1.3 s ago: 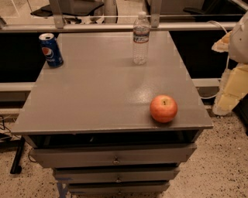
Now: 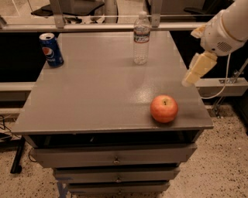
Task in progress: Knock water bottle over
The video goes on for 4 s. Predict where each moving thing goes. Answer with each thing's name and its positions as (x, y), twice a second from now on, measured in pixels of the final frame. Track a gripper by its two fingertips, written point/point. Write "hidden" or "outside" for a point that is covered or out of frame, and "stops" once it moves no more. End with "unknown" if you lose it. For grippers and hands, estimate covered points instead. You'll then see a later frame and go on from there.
clear plastic water bottle: (141, 39) (141, 39) (141, 39) (141, 39) (141, 39) (119, 54) (100, 56) (103, 60) (104, 61)
robot gripper with yellow fingers: (186, 84)/(192, 34) (171, 70)/(182, 28) (158, 62)/(171, 28) (145, 61)/(159, 30) (136, 61)/(148, 34) (131, 65)/(136, 38) (128, 67)/(130, 41) (129, 68)/(131, 41) (132, 66)/(134, 39)

